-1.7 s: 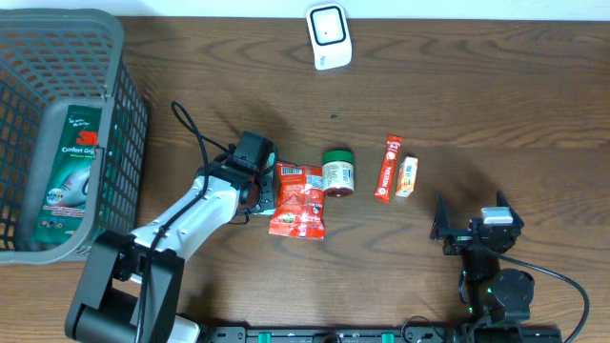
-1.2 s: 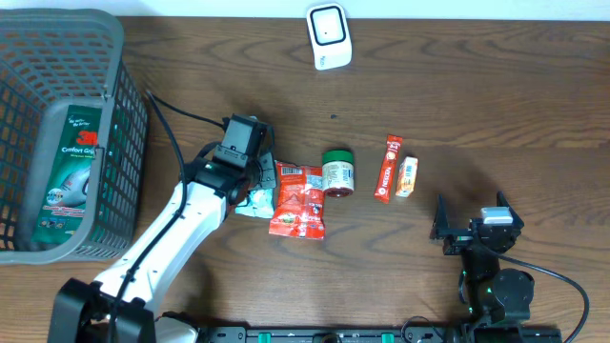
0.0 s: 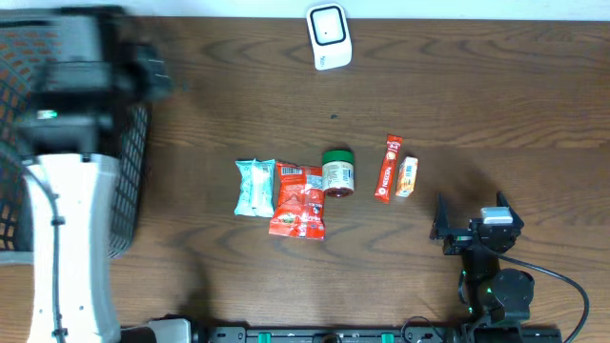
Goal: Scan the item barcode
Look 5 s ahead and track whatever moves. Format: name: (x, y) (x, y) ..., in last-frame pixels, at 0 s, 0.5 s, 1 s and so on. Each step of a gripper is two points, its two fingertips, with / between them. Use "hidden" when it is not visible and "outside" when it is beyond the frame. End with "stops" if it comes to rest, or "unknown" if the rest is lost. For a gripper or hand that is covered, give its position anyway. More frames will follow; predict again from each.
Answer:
green 3M gloves package: hidden hidden hidden (70, 174) (70, 174) (67, 175) (65, 176) (61, 178) (46, 164) (23, 121) (137, 123)
robot's left gripper: (97, 81)/(142, 64) (6, 153)/(50, 116) (75, 163)/(117, 141) (76, 173)/(119, 154) (60, 174)/(103, 153) (70, 174)/(110, 152) (69, 177)/(106, 158) (74, 177)/(76, 176) (31, 147)/(33, 146) outside (150, 117)/(153, 117)

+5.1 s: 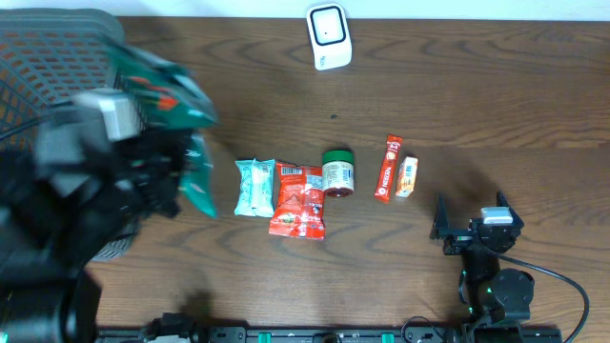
green 3M gloves package: (167, 126) (315, 152) (318, 164) (310, 175) (300, 183) stops
robot's left gripper: (193, 126)/(195, 126) (319, 152)/(320, 153) (324, 154)/(325, 153) (299, 151)/(303, 149) (275, 157)/(297, 151) (222, 143)/(259, 139) (198, 143)/(240, 139) stops
robot's right gripper: (441, 195)/(495, 193) (441, 195)/(495, 193) (441, 195)/(495, 193) (441, 195)/(495, 193) (441, 195)/(495, 193) (441, 195)/(495, 193) (441, 195)/(495, 193) (441, 195)/(495, 193) (442, 195)/(495, 193) (439, 198)/(493, 194) (486, 169)/(555, 168)

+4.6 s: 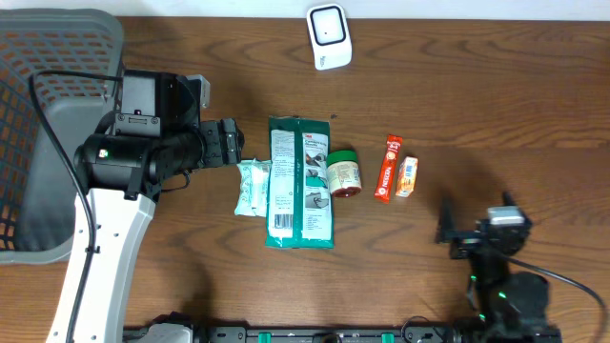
small orange tissue pack: (407, 176) (407, 176) (407, 176) (407, 176) (407, 176) (407, 176) (408, 178) (408, 178) (413, 179) (422, 160) (431, 136)
robot's right gripper: (446, 195)/(502, 192) (489, 159)/(559, 159) (460, 142)/(482, 144) (428, 148)/(456, 153) (403, 167)/(428, 173) (400, 169)/(418, 171) (404, 169)/(414, 170) (403, 170)/(416, 171) (413, 172)/(414, 172) (435, 118)/(435, 118) (431, 122)/(431, 122)

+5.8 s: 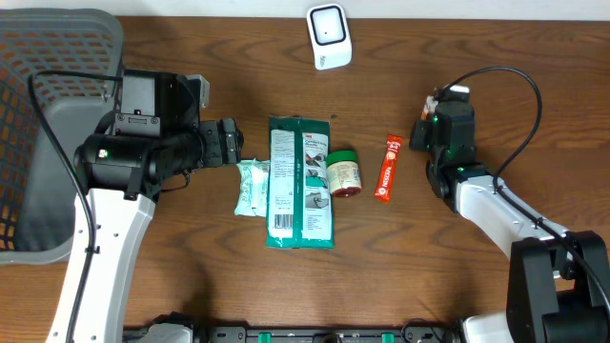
small orange tissue pack: (432, 112) (420, 116) (423, 124) hidden (439, 132) (438, 132) (434, 132) (428, 132) (423, 132) (421, 130) (420, 127)
robot's right gripper: (431, 114)/(432, 114) (420, 118)/(420, 118) (412, 136)/(422, 136) (417, 132)/(450, 131) (457, 96)/(493, 97) (469, 128)/(471, 129) (440, 145)/(442, 146) (425, 153)/(431, 155) (432, 120)/(440, 117) (428, 128)/(436, 124) (423, 132)/(433, 127)

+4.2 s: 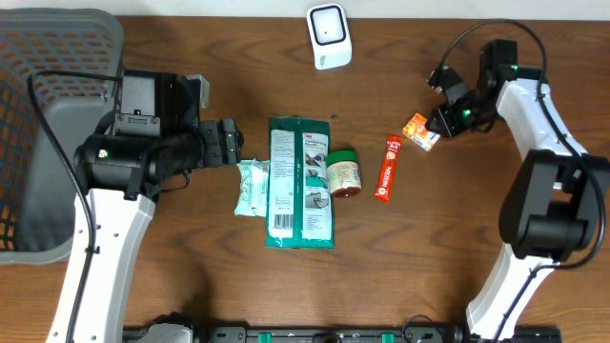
small orange tissue pack: (421, 131) (420, 129) (419, 126) (418, 124) hidden hidden hidden hidden hidden hidden (505, 93)
robot's right gripper: (428, 127)/(435, 123) (426, 128)/(436, 123) (421, 135)/(429, 131) (426, 121)/(426, 121) (409, 44)/(410, 44) outside (342, 8)/(342, 8) (341, 17)/(341, 17) (350, 33)/(351, 33) (461, 43)/(461, 43) (526, 107)/(526, 107)

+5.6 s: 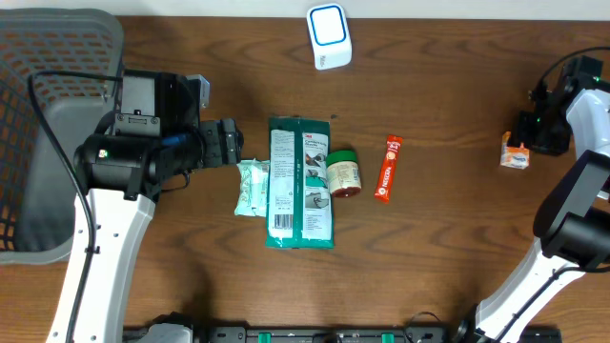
robot's right gripper: (510, 143)/(533, 149) (500, 113)/(526, 118) (386, 118)/(424, 125) (376, 159)/(392, 163) (385, 172)/(399, 176) (385, 177)/(408, 179) (379, 153)/(398, 149) (381, 158)/(393, 156) (385, 157)/(392, 155) (386, 156)/(386, 156) (399, 153)/(399, 153)

